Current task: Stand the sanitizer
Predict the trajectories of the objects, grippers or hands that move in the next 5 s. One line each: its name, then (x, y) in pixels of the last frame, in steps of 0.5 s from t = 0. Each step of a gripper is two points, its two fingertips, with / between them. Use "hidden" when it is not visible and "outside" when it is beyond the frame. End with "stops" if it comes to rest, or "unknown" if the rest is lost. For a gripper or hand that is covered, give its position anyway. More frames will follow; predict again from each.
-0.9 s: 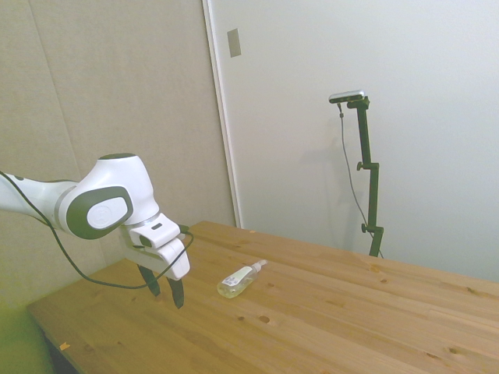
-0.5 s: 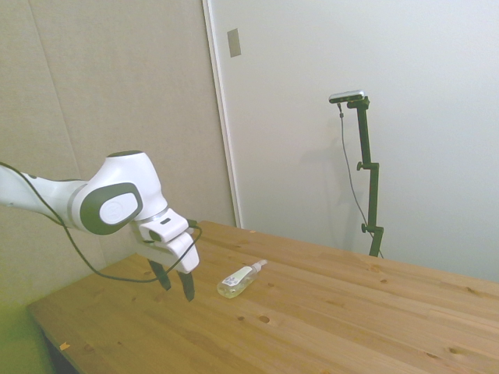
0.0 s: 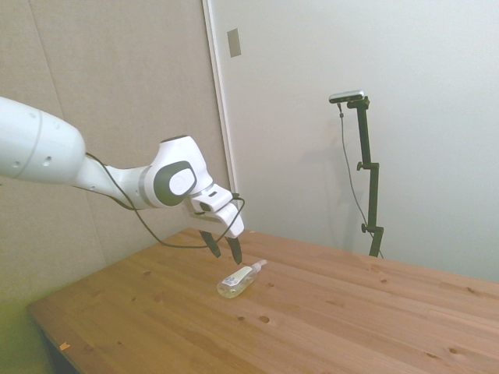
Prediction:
clear sanitizer pump bottle: (239, 280) (239, 280) (239, 280) (240, 280) (240, 280) (239, 279) (241, 270) (250, 260) (262, 254) (273, 250) (277, 248)
gripper: (239, 259)/(221, 253) (264, 253)/(246, 247) (272, 265)/(254, 258) (273, 269)/(256, 263) (270, 269)/(259, 264) (267, 268)/(263, 266) (264, 248)/(263, 248) (261, 229)/(261, 229) (267, 225)/(267, 225) (273, 221)/(273, 221) (275, 219)/(275, 219)

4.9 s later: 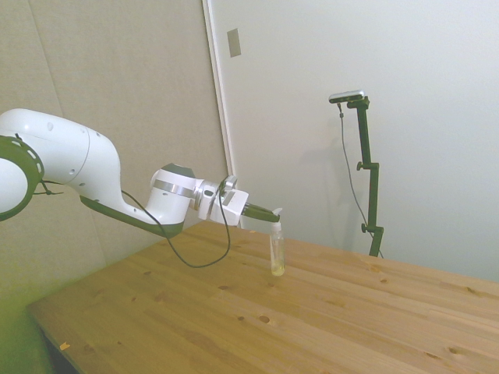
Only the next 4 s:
clear sanitizer pump bottle: (277, 246) (278, 253) stops
gripper: (275, 218)/(275, 218) (276, 225)/(276, 225) (276, 226)/(276, 226) (275, 227)/(275, 224) (274, 230)/(274, 223) (269, 232)/(267, 221) (254, 234)/(250, 223) (236, 246)/(228, 235) (219, 262)/(204, 252)

